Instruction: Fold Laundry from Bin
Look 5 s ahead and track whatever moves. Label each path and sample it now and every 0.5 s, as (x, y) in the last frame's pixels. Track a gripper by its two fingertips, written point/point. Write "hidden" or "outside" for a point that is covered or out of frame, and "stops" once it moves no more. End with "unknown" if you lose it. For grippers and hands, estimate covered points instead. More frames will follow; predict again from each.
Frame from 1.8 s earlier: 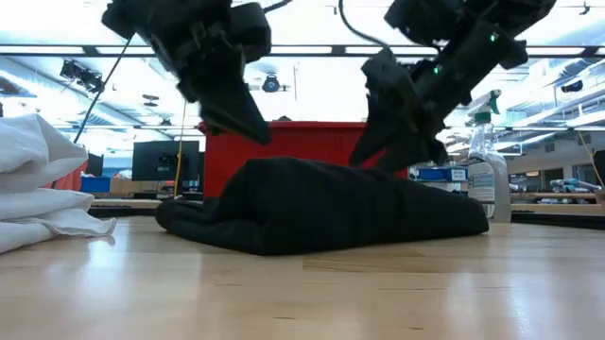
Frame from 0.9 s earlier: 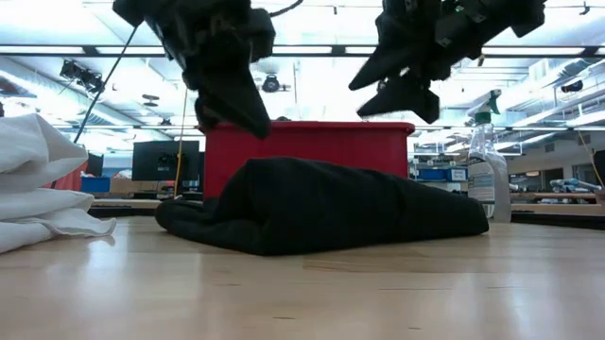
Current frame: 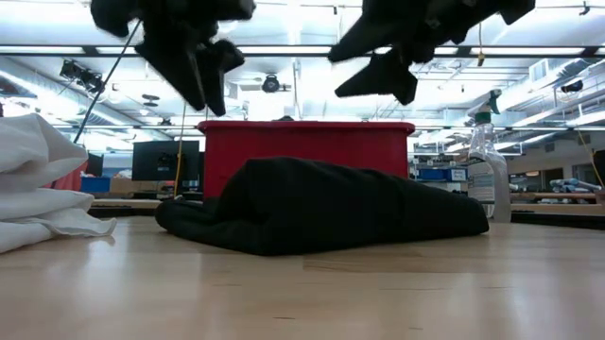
black garment: (320, 209) (320, 209) (320, 209) (320, 209) (312, 208) (310, 212) (310, 212) (308, 211) (308, 209) (305, 210) (292, 212)
robot's left gripper: (221, 116)/(202, 111) (202, 162)/(181, 157) (157, 220)/(139, 215) (176, 215)/(159, 216) (183, 150)/(183, 150) (195, 185)/(195, 184) (190, 191)/(190, 191) (194, 193)/(188, 191) (154, 188)/(119, 167) (286, 127)/(283, 98) (285, 224)/(285, 210)
robot's right gripper: (332, 61)/(339, 94) (340, 144)/(355, 163) (355, 130)/(366, 151) (361, 126)/(373, 154) (378, 103)/(378, 126) (320, 163)/(329, 170) (313, 202)/(322, 207) (311, 222)/(321, 227) (324, 203)/(334, 211) (319, 146)/(332, 159) (318, 157)/(330, 171)

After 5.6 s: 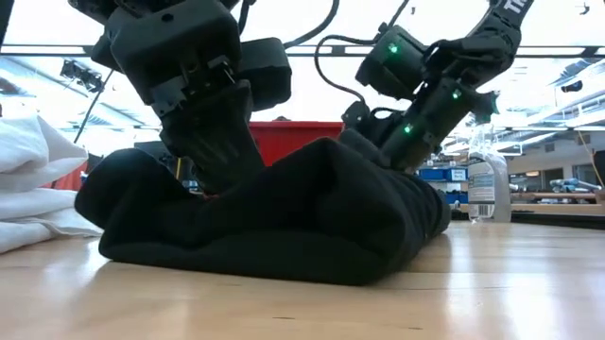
robot's left gripper: (272, 222)/(269, 207) (284, 194)/(283, 178) (312, 184)/(316, 175) (317, 152)/(321, 140) (323, 101)/(327, 75) (214, 150)/(200, 128) (219, 155)/(196, 139) (186, 216)/(162, 207) (253, 106)/(241, 76) (236, 220)/(228, 211) (266, 138)/(263, 110)
robot's right gripper: (338, 218)/(350, 221) (334, 157)/(342, 164) (375, 159)/(381, 170) (371, 189)/(377, 200) (362, 117)/(363, 134) (382, 111)/(376, 132) (381, 80)/(369, 121) (364, 186)/(362, 196) (351, 53)/(351, 85) (389, 225)/(392, 230) (373, 102)/(376, 130)

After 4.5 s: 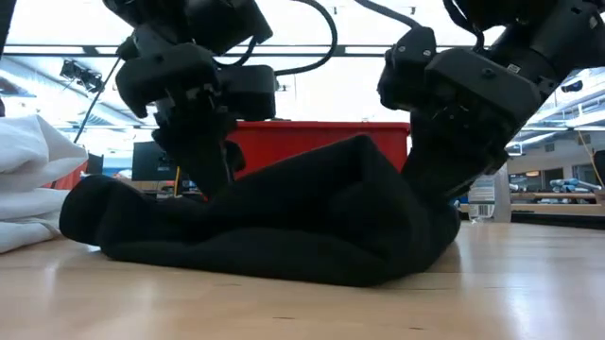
black garment: (278, 218) (281, 218) (281, 218) (280, 218) (280, 219) (279, 219) (274, 217) (268, 210) (296, 200) (340, 208) (340, 173)
robot's left gripper: (236, 220)/(228, 211) (266, 138)/(263, 110) (233, 82)/(206, 55) (169, 149)/(72, 155) (194, 173)/(97, 201) (125, 212)/(32, 229) (81, 206)/(78, 206) (84, 151)/(83, 151) (197, 49)/(197, 49) (190, 109)/(190, 109) (230, 61)/(230, 60)
robot's right gripper: (389, 225)/(392, 230) (373, 102)/(376, 130) (487, 52)/(452, 119) (471, 86)/(446, 147) (448, 91)/(444, 151) (436, 88)/(438, 144) (406, 30)/(409, 94) (360, 63)/(362, 105) (413, 49)/(402, 86) outside/(562, 131) (495, 74)/(434, 89)

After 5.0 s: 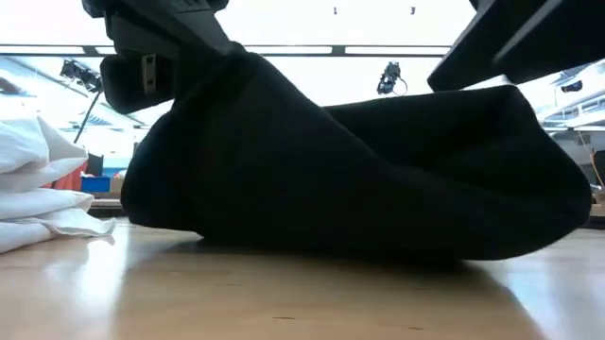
black garment: (340, 173) (337, 172) (323, 176) (309, 180) (306, 186) (323, 167) (320, 171) (326, 176) (328, 185) (325, 182) (323, 180)
robot's left gripper: (230, 61)/(230, 60) (236, 61)/(236, 60) (228, 59)/(228, 58) (206, 67)/(206, 66) (219, 97)/(219, 97) (286, 93)/(286, 92) (280, 130)/(280, 129) (276, 148)/(276, 148) (268, 194)/(270, 193) (259, 154)/(262, 147) (252, 104)/(245, 85)
robot's right gripper: (495, 74)/(434, 89) (435, 62)/(431, 86) (342, 107)/(345, 120) (319, 152)/(323, 158) (356, 214)/(357, 215) (367, 227)/(367, 227) (365, 233)/(365, 233) (366, 230)/(366, 231) stops

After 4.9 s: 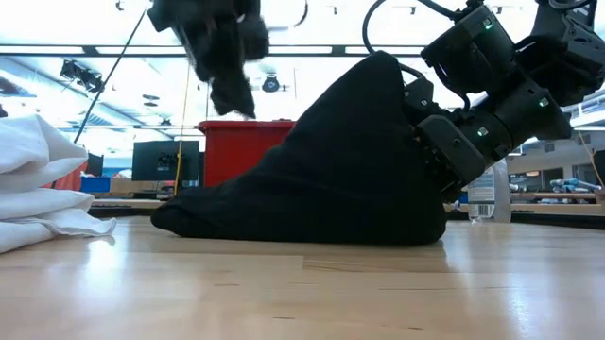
black garment: (322, 179) (327, 183) (331, 186) (336, 190) (337, 192) (339, 195) (341, 197) (346, 200) (352, 202) (349, 205) (346, 208)
robot's left gripper: (255, 122)/(252, 109) (303, 103)/(294, 86) (323, 164)/(322, 153) (323, 163)/(323, 152) (325, 161)/(325, 150) (340, 115)/(341, 95) (403, 170)/(413, 158) (424, 190)/(436, 183) (422, 188)/(434, 181) (420, 188)/(433, 180) (409, 192)/(421, 184)
robot's right gripper: (363, 227)/(364, 229) (362, 225)/(363, 228) (367, 172)/(370, 184) (423, 177)/(431, 180) (420, 233)/(425, 233) (418, 234)/(422, 235) (420, 237)/(423, 239) (440, 215)/(442, 218) (417, 102)/(418, 112) (417, 179)/(420, 181) (482, 211)/(485, 210)

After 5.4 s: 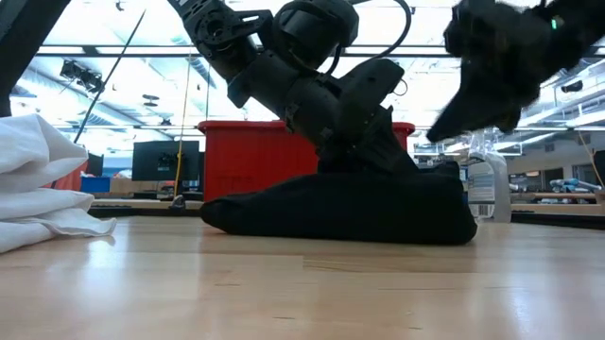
black garment: (346, 208) (347, 207) (330, 206) (312, 205) (303, 203) (305, 204) (316, 204) (324, 203) (324, 203) (335, 200) (352, 195)
robot's left gripper: (410, 191)/(422, 183) (409, 185)/(421, 177) (360, 138)/(359, 133) (324, 210)/(310, 208) (292, 198)/(281, 192) (308, 190)/(302, 182) (308, 149)/(304, 137) (266, 127)/(263, 113) (254, 178)/(250, 164) (245, 230)/(247, 229) (259, 219)/(262, 220)
robot's right gripper: (428, 138)/(429, 141) (421, 200)/(423, 201) (425, 205)/(427, 206) (420, 204)/(422, 205) (415, 187)/(417, 189) (336, 153)/(338, 154) (361, 202)/(361, 202) (383, 134)/(383, 134) (407, 176)/(409, 176) (398, 214)/(398, 214) (427, 185)/(427, 186)

